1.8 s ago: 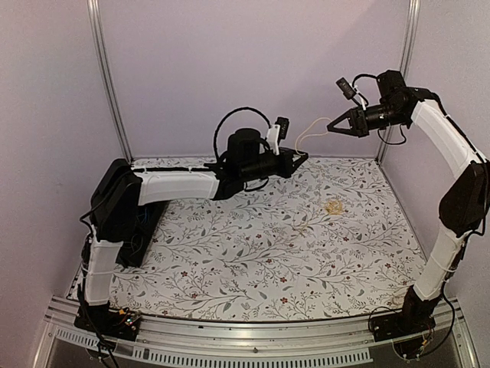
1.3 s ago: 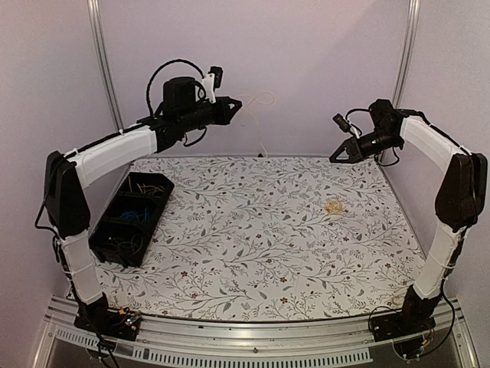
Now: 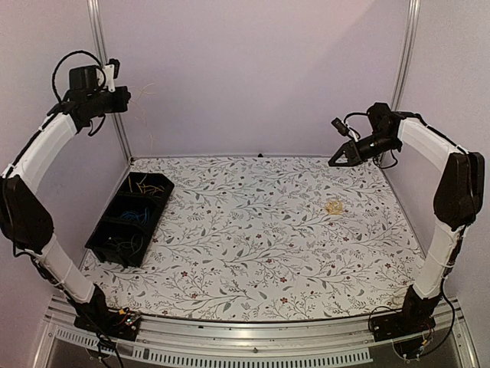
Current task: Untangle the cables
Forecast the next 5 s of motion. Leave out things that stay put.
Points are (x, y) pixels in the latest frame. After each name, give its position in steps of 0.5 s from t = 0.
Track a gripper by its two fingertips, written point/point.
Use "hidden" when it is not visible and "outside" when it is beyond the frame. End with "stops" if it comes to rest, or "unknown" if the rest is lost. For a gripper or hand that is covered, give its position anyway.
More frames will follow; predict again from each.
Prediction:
thin yellow cable: (143, 108) (144, 152) (145, 176) (148, 185) (151, 188) (151, 188) (151, 188) (151, 188) (151, 188) (151, 188) hidden
thin yellow cable: (334, 207) (334, 207) (334, 207) (334, 207) (334, 207) (334, 207) (333, 206) (332, 204) (325, 202) (320, 180) (315, 166)
robot's left gripper: (129, 96)/(129, 96) (126, 139)/(127, 139) (130, 167)/(130, 167) (134, 184)/(134, 184) (132, 185)/(138, 185) (123, 155)/(136, 154) (173, 147)/(186, 147) (206, 146)/(219, 147) (220, 146)/(233, 146) (276, 159)/(289, 161) (300, 148)/(313, 149)
robot's right gripper: (330, 164)/(332, 164) (330, 170)/(332, 170) (330, 173)/(332, 173) (331, 178)/(333, 178) (333, 182)/(335, 181) (340, 192)/(344, 191) (338, 201)/(342, 199) (332, 195)/(337, 194) (327, 194)/(327, 194) (327, 156)/(327, 156) (318, 156)/(318, 156)

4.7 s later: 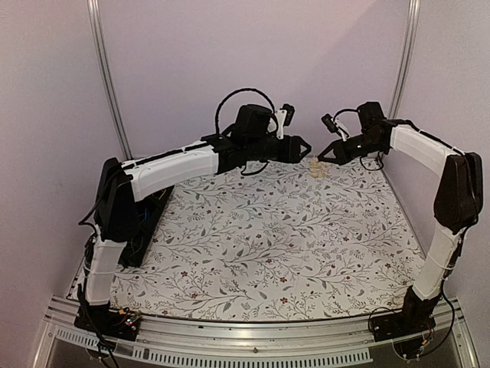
thin yellow cable: (317, 169) (314, 164) (308, 164) (302, 168) (291, 160) (309, 161) (311, 163) (307, 153) (305, 144) (304, 137) (303, 129)
robot's left gripper: (295, 148)/(309, 149) (302, 152)/(313, 152) (298, 153)/(299, 153) (288, 159)/(288, 158) (274, 146)/(274, 146) (306, 144)/(306, 144) (307, 146)/(310, 146) (305, 150)/(308, 150) (270, 190)/(275, 190) (255, 201)/(263, 202) (242, 192)/(258, 192)
robot's right gripper: (320, 158)/(320, 158) (316, 153)/(317, 153) (312, 155)/(312, 155) (318, 161)/(318, 161) (322, 150)/(326, 148) (307, 151)/(309, 148) (311, 152)/(311, 152) (312, 138)/(312, 138) (321, 111)/(321, 111) (324, 95)/(324, 95) (339, 70)/(339, 70)

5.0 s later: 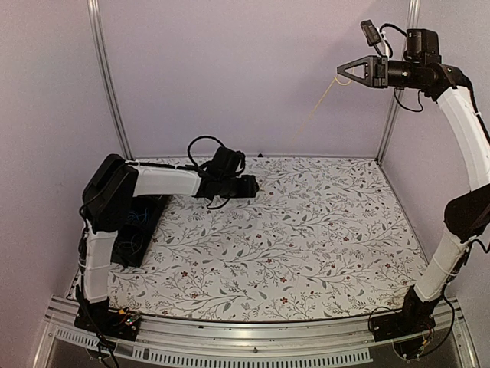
thin yellow cable: (303, 129) (292, 110) (318, 146) (361, 197) (323, 186) (315, 179) (327, 175) (324, 187) (322, 215) (318, 234) (316, 236)
robot's left gripper: (239, 191)/(255, 189) (185, 139)/(207, 129) (156, 124)/(172, 106) (137, 100)/(153, 81) (233, 116)/(255, 120) (266, 135)/(283, 144) (282, 179)/(296, 191) (298, 206)/(308, 215) (294, 215)/(308, 218) (298, 225)/(307, 226) (308, 221)/(310, 221)
robot's right gripper: (339, 70)/(339, 70) (367, 71)/(367, 72) (382, 115)/(382, 115) (382, 164)/(382, 164) (349, 127)/(349, 126) (335, 121)/(335, 121) (333, 121)/(333, 121) (332, 127)/(332, 127) (340, 215)/(342, 209) (345, 201)/(347, 194) (339, 208)/(341, 202)

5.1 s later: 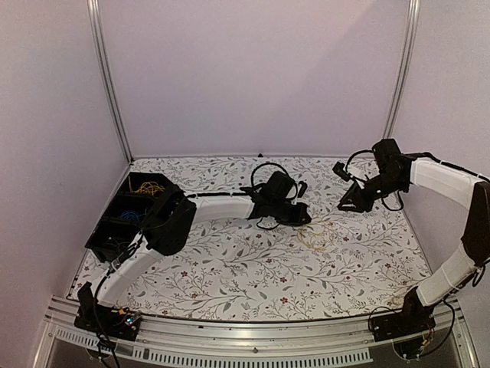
thin yellow cable: (316, 236) (307, 230) (314, 205) (316, 206) (317, 207) (317, 207) (317, 208) (316, 208) (316, 213) (317, 221) (320, 221)
robot's left gripper: (308, 221)/(309, 221) (311, 191)/(311, 191) (318, 172)/(318, 172) (321, 172)/(321, 172) (320, 177)/(322, 178) (320, 179)/(320, 179) (320, 178)/(320, 178) (322, 175)/(322, 175) (321, 178)/(321, 178) (317, 192)/(317, 192) (320, 182)/(320, 182)
robot's right gripper: (338, 208)/(341, 202) (331, 193)/(334, 185) (330, 189)/(332, 183) (329, 181)/(330, 177) (329, 177)/(329, 177) (329, 177)/(329, 177) (325, 184)/(326, 184) (324, 172)/(324, 172) (324, 177)/(324, 176) (335, 179)/(336, 176) (328, 188)/(329, 184)

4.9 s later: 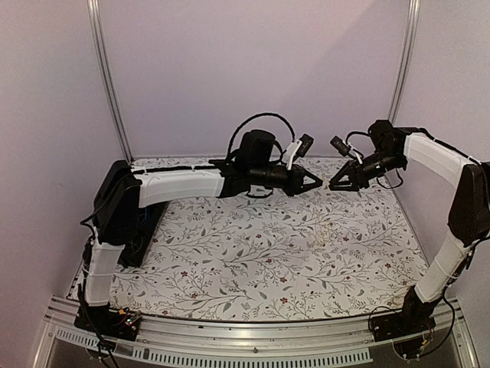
thin yellow cable: (320, 221) (319, 217) (317, 214) (316, 213) (313, 212) (304, 194) (249, 158) (178, 128) (156, 150) (154, 170) (148, 154)
robot's left gripper: (320, 182)/(320, 182) (321, 181)/(321, 181) (320, 178)/(320, 178) (318, 177)/(318, 177) (318, 178)/(318, 178) (307, 168)/(307, 168) (240, 107)/(240, 107) (172, 91)/(172, 91) (151, 130)/(151, 130) (138, 145)/(138, 145) (142, 115)/(142, 115)
robot's right gripper: (329, 188)/(331, 184) (325, 182)/(325, 178) (321, 175)/(322, 173) (317, 175)/(318, 173) (317, 173)/(321, 173) (336, 178)/(343, 179) (342, 183)/(348, 183) (341, 189)/(347, 189) (341, 188)/(347, 189) (341, 193)/(347, 194) (341, 194)/(347, 195)

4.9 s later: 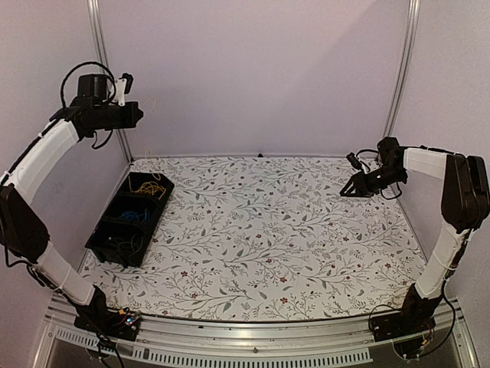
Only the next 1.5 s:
thin yellow cable: (149, 152) (147, 165) (149, 186) (154, 192)
robot's left gripper: (143, 115)/(143, 115) (135, 132)/(135, 132) (143, 174)/(143, 174) (144, 190)/(153, 190)

